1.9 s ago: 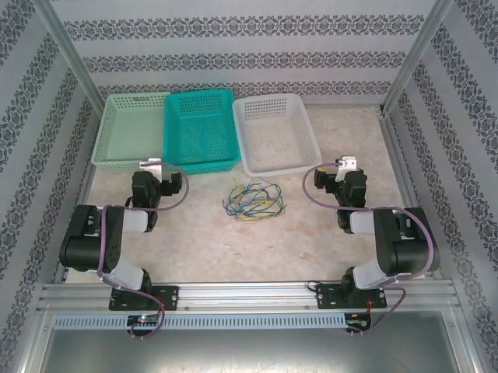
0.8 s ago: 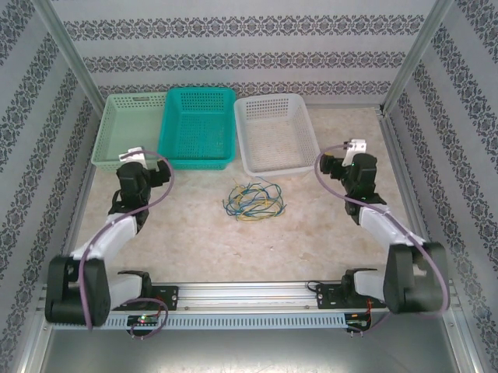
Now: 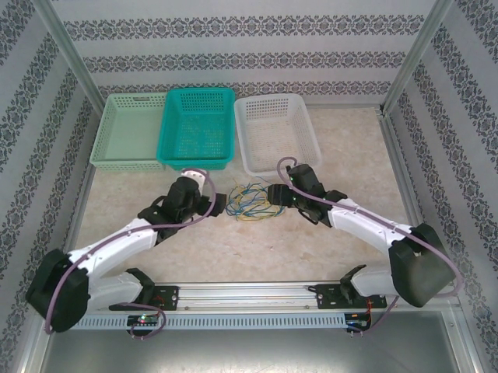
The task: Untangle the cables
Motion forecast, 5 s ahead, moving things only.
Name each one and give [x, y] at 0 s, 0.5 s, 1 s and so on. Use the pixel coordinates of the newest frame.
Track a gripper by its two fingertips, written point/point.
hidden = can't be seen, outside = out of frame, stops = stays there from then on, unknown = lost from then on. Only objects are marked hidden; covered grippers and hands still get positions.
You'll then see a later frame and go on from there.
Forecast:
green cable: [257, 197] [257, 197] [256, 198] [256, 198] [261, 185] [265, 171] [269, 159] [273, 151] [274, 141] [269, 129] [264, 121]
green cable: [254, 203] [254, 203] [253, 204] [252, 207] [250, 210] [248, 212] stops
yellow cable: [246, 201] [246, 201] [246, 203] [246, 206] [243, 208] [239, 210] stops
bundle of blue and thin yellow cables: [254, 201] [254, 201] [254, 204] [253, 207] [251, 210] [249, 213] stops
robot's left gripper: [196, 189]/[222, 196] [201, 199]/[225, 206] [191, 200]/[216, 205] [193, 198]/[217, 203] [232, 170]/[251, 182] [253, 172]/[254, 173] [251, 170]/[251, 170] [257, 185]/[257, 185] [261, 184]/[261, 184] [259, 147]/[259, 147] [263, 148]/[263, 148]
robot's right gripper: [272, 192]/[290, 193] [249, 186]/[265, 185] [251, 179]/[251, 179] [249, 170]/[250, 170] [253, 150]/[253, 150] [284, 140]/[284, 140] [290, 137]/[290, 137] [277, 128]/[278, 128] [271, 123]/[293, 127] [291, 141]/[320, 141] [259, 175]/[276, 158]

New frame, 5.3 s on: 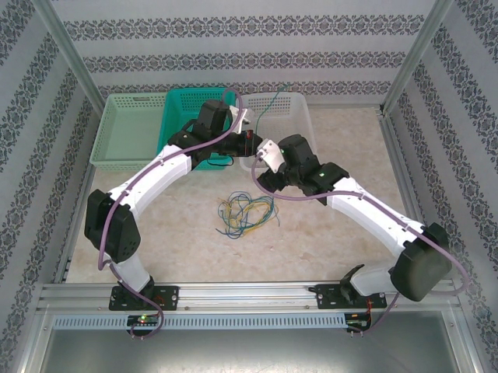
green cable: [263, 120] [257, 124] [254, 122] [253, 120] [254, 122] [265, 122] [269, 118] [268, 131] stops
robot's left gripper: [265, 147]/[265, 147] [258, 150]/[258, 150] [257, 142]/[257, 142] [258, 141]/[258, 141] [255, 134]/[255, 134] [242, 129]/[258, 124] [215, 152]/[234, 147] [211, 176]/[230, 172] [214, 188]/[231, 185] [203, 199]/[220, 194] [207, 199]/[223, 194]
robot's right gripper: [260, 177]/[276, 160] [274, 164]/[277, 161] [267, 178]/[282, 166] [259, 171]/[273, 157] [269, 159]/[269, 159] [270, 145]/[270, 145] [265, 158]/[267, 158] [265, 156]/[281, 158] [254, 188]/[267, 181] [239, 206]/[251, 196] [244, 194]/[244, 194]

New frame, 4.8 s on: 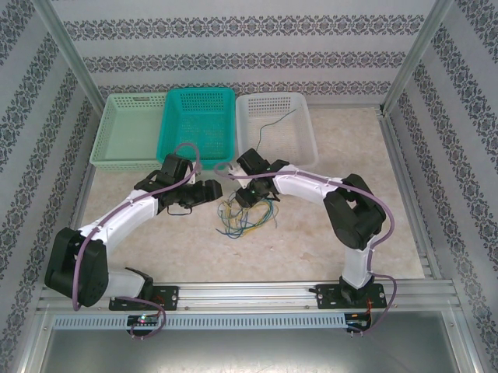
green cable: [247, 214] [252, 207] [270, 185] [279, 181] [288, 177] [286, 168] [280, 159] [278, 158] [256, 165] [253, 158] [272, 113]
yellow cable: [253, 215] [252, 219] [252, 218] [257, 217] [262, 216] [265, 215] [265, 215] [267, 214] [265, 209] stops
yellow cable: [237, 212] [235, 215] [237, 214] [243, 212] [249, 209] [251, 208] [252, 208] [254, 207] [254, 200] stops
bundle of blue and thin yellow cables: [247, 215] [244, 218] [246, 216] [252, 213] [258, 210] [260, 209] [261, 209] [263, 207] [265, 202] stops
robot's left gripper: [204, 199]/[221, 194] [218, 202]/[234, 199] [228, 197]/[243, 194] [230, 200]/[235, 199] [228, 202]/[229, 202] [220, 170]/[239, 176] [268, 171]/[282, 181] [277, 174]/[277, 174] [258, 149]/[258, 149] [250, 141]/[250, 141] [272, 97]/[272, 97]
robot's right gripper: [241, 201]/[246, 198] [245, 180]/[245, 180] [268, 154]/[268, 154] [298, 152]/[298, 152] [311, 146]/[311, 147] [296, 140]/[296, 140] [289, 133]/[289, 133] [294, 128]/[299, 139] [280, 163]/[295, 169] [266, 182]/[283, 184] [282, 180]/[300, 186]

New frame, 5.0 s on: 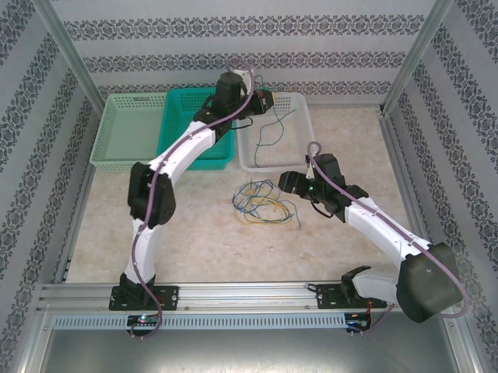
green cable: [272, 113] [272, 131] [273, 119] [272, 119] [271, 121] [273, 123] [273, 114] [264, 132] stops
robot's left gripper: [272, 97]/[272, 97] [273, 124]/[273, 124] [275, 105]/[275, 105] [275, 110]/[275, 110] [271, 104]/[271, 104] [270, 110]/[270, 110] [271, 98]/[271, 98] [256, 130]/[274, 121] [255, 128]/[273, 118] [241, 120]/[262, 115] [219, 181]/[241, 177]
robot's right gripper: [282, 180]/[300, 186] [285, 183]/[302, 188] [282, 146]/[295, 153] [276, 137]/[279, 139] [273, 138]/[274, 138] [274, 147]/[277, 146] [286, 143]/[302, 149] [288, 150]/[305, 156] [289, 153]/[305, 160] [279, 171]/[295, 171] [271, 209]/[285, 206]

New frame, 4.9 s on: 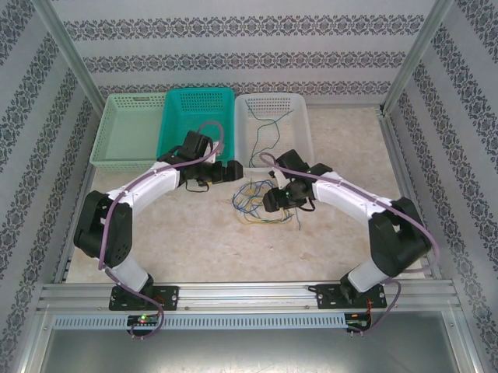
yellow cable: [265, 209] [266, 209] [267, 208] [274, 184] [281, 164] [281, 152] [283, 141] [250, 133] [206, 111] [199, 128] [202, 137]
robot's left gripper: [219, 178]/[241, 175] [220, 174]/[242, 170] [220, 173]/[241, 169] [221, 171]/[243, 167] [247, 168]/[265, 174] [271, 167]/[284, 175] [286, 167]/[286, 167] [269, 137]/[269, 137] [216, 102]/[216, 102] [213, 116]/[213, 116] [201, 131]/[220, 124]
robot's right gripper: [269, 206]/[284, 203] [277, 207]/[286, 205] [281, 202]/[281, 202] [280, 174]/[281, 174] [287, 149]/[287, 149] [286, 132]/[286, 132] [288, 121]/[289, 122] [287, 135]/[301, 144] [283, 145]/[298, 153] [283, 168]/[298, 175] [264, 182]/[279, 185]

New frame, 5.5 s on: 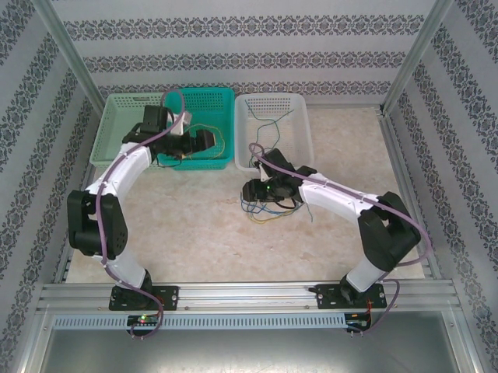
yellow cable: [264, 200] [264, 200] [252, 177] [251, 174] [249, 170] [248, 166] [247, 160] [232, 157] [214, 155] [204, 147] [195, 140]
bundle of blue and thin yellow cables: [273, 200] [273, 200] [262, 190] [261, 189] [260, 189] [258, 188] [257, 190] [253, 192] [250, 193] [254, 194] [257, 194]
robot's left gripper: [195, 149]/[214, 143] [194, 159]/[213, 152] [215, 161]/[234, 161] [244, 159]/[256, 167] [251, 161]/[251, 161] [249, 158]/[249, 158] [250, 156]/[250, 156] [235, 146]/[235, 146] [205, 149]/[205, 149] [197, 136]/[197, 136] [186, 132]/[186, 132]
robot's right gripper: [247, 195]/[260, 195] [249, 191]/[250, 191] [253, 155]/[253, 155] [249, 155]/[249, 155] [257, 156]/[271, 163] [258, 189]/[273, 192] [260, 194]/[267, 195] [266, 197]/[266, 197] [261, 194]/[267, 194] [269, 204]/[283, 204] [277, 198]/[292, 198]

